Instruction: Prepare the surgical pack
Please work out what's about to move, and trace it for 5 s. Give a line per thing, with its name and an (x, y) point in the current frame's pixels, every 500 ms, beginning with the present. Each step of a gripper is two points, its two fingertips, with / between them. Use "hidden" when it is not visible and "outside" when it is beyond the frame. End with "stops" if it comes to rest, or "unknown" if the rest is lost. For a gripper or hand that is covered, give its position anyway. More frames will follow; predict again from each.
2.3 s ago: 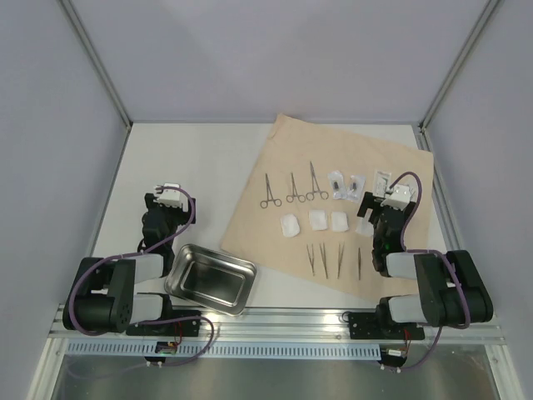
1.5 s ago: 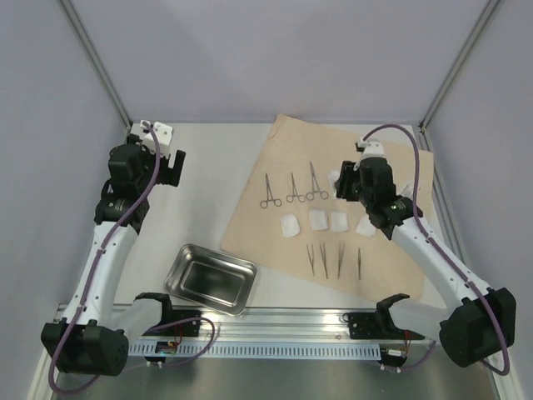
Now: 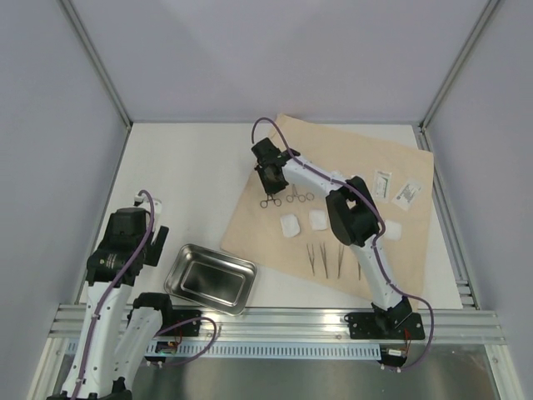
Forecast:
medium ring-handled forceps: (269, 193) (273, 193) (269, 198) (233, 228) (221, 275) (217, 284) stops
robot's left gripper: (114, 244)/(147, 251) (114, 244)/(147, 251) (114, 244)/(147, 251) (114, 244)/(147, 251) (113, 244)/(146, 251) (113, 244)/(146, 251) (113, 244)/(146, 251) (113, 244)/(146, 251) (121, 234)/(152, 244) (138, 234)/(167, 246) (139, 233)/(168, 245)
robot's right gripper: (272, 193)/(275, 192) (273, 193)/(273, 193) (276, 189)/(276, 189) (227, 242)/(227, 242) (221, 273)/(221, 273) (221, 284)/(221, 284) (218, 284)/(219, 282) (217, 261)/(219, 256) (288, 188)/(293, 186) (296, 188)/(300, 188) (297, 189)/(298, 189)

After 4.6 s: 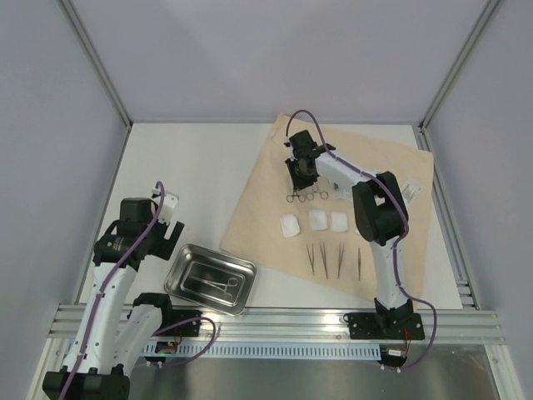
short ring-handled forceps: (295, 189) (296, 188) (301, 186) (241, 226) (222, 276) (216, 287) stops
robot's left gripper: (139, 234)/(167, 246) (139, 233)/(167, 244) (137, 232)/(166, 244) (133, 232)/(162, 243) (126, 232)/(157, 242) stops
robot's right gripper: (296, 189)/(299, 189) (298, 188)/(298, 188) (302, 186)/(302, 186) (238, 227)/(238, 227) (218, 280)/(218, 280) (219, 279)/(219, 279) (220, 284)/(220, 284) (218, 284)/(219, 283) (216, 280)/(218, 274) (274, 187)/(277, 185) (320, 181)/(323, 180)

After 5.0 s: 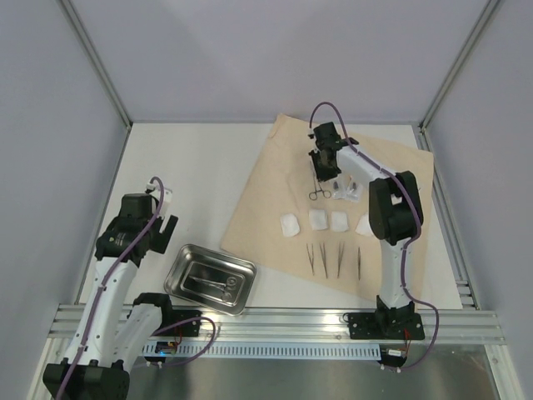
long ring-handled forceps: (317, 182) (317, 182) (306, 188) (270, 207) (238, 243) (214, 290) (211, 287) stops
robot's right gripper: (321, 180)/(323, 180) (320, 185)/(322, 184) (321, 184)/(321, 184) (306, 166)/(306, 166) (225, 259)/(225, 259) (217, 283)/(217, 283) (216, 284)/(216, 284) (216, 285)/(216, 283) (223, 259)/(225, 256) (302, 244)/(305, 243) (313, 251)/(315, 250)

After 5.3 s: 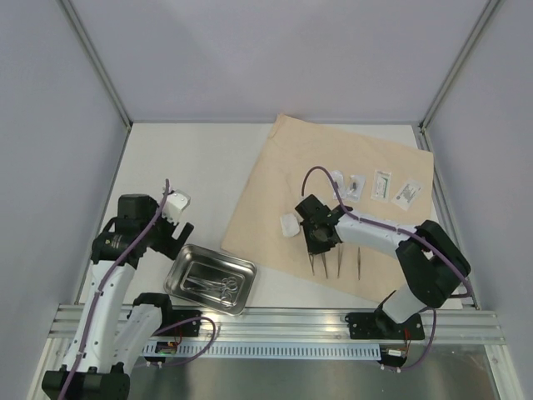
short steel tweezers: (311, 259) (315, 258) (266, 250) (218, 265) stops
robot's left gripper: (159, 227)/(183, 244) (171, 220)/(194, 237) (143, 218)/(172, 230) (128, 217)/(159, 225) (126, 216)/(158, 224) (126, 216)/(158, 224) (126, 216)/(158, 224) (129, 216)/(161, 225) stops
robot's right gripper: (312, 253)/(314, 252) (314, 250)/(314, 250) (245, 248)/(245, 248) (211, 262)/(211, 262) (212, 264)/(212, 264) (210, 264)/(211, 262) (241, 232)/(243, 230) (328, 248)/(330, 248) (323, 253)/(324, 253) (322, 253)/(324, 253) (327, 253)/(328, 253)

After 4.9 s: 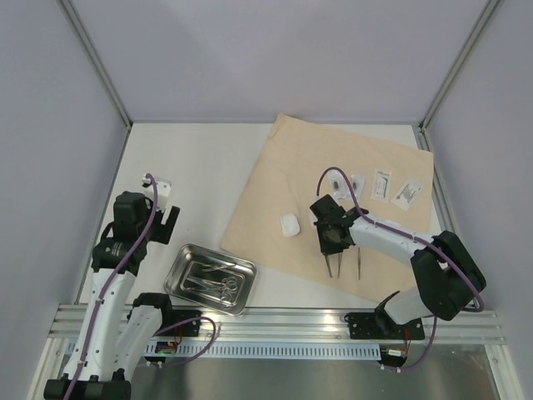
long steel tweezers: (327, 260) (329, 260) (327, 259) (251, 247) (227, 264) (213, 273) stops
robot's left gripper: (133, 216)/(164, 225) (133, 216)/(164, 225) (133, 216)/(164, 225) (130, 216)/(161, 225) (118, 218)/(151, 224) (118, 217)/(150, 224) (118, 217)/(150, 224) (118, 217)/(150, 224) (119, 217)/(152, 224) (130, 218)/(162, 226) (139, 219)/(169, 229)
robot's right gripper: (326, 253)/(327, 253) (330, 253)/(331, 253) (330, 251)/(330, 251) (241, 244)/(241, 244) (220, 265)/(220, 265) (217, 269)/(217, 269) (215, 270)/(215, 270) (213, 269)/(214, 267) (276, 218)/(278, 218) (339, 245)/(345, 245) (342, 255)/(345, 255)

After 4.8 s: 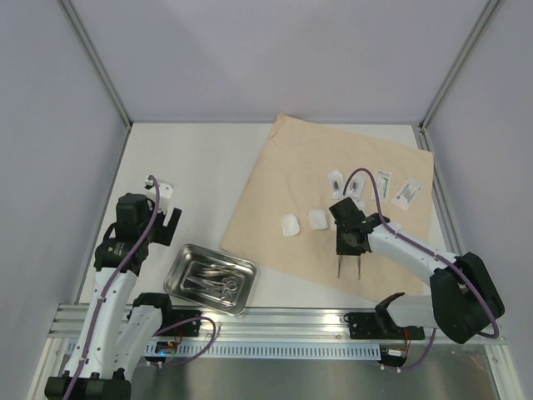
slim steel tweezers: (340, 260) (341, 261) (283, 252) (229, 270) (221, 277) stops
robot's left gripper: (136, 218)/(166, 227) (140, 219)/(169, 229) (137, 219)/(167, 229) (125, 220)/(157, 227) (125, 219)/(156, 227) (125, 219)/(156, 226) (125, 219)/(156, 226) (125, 219)/(157, 226) (126, 218)/(157, 225) (129, 217)/(160, 225) (130, 217)/(161, 225)
robot's right gripper: (341, 252)/(346, 252) (342, 255)/(342, 255) (291, 227)/(291, 227) (225, 267)/(225, 267) (218, 274)/(218, 274) (217, 272)/(217, 272) (215, 272)/(215, 269) (212, 266)/(212, 262) (296, 231)/(301, 228) (350, 245)/(365, 248) (354, 252)/(363, 255)

